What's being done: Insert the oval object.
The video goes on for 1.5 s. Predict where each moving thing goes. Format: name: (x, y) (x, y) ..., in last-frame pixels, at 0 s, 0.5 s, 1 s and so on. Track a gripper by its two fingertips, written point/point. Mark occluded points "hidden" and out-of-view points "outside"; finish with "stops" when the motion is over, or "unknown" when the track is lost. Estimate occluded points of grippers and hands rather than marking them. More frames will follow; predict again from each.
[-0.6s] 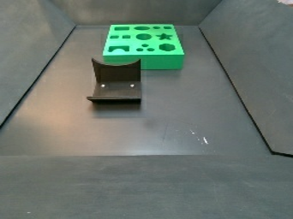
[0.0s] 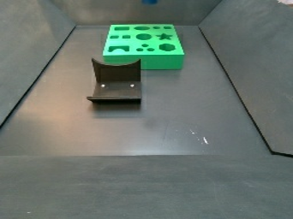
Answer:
blue oval peg: (150, 1) (147, 8) (144, 15) (141, 22)
robot gripper: outside (136, 5)/(155, 5) (134, 12)/(153, 12) (132, 21)/(150, 21)

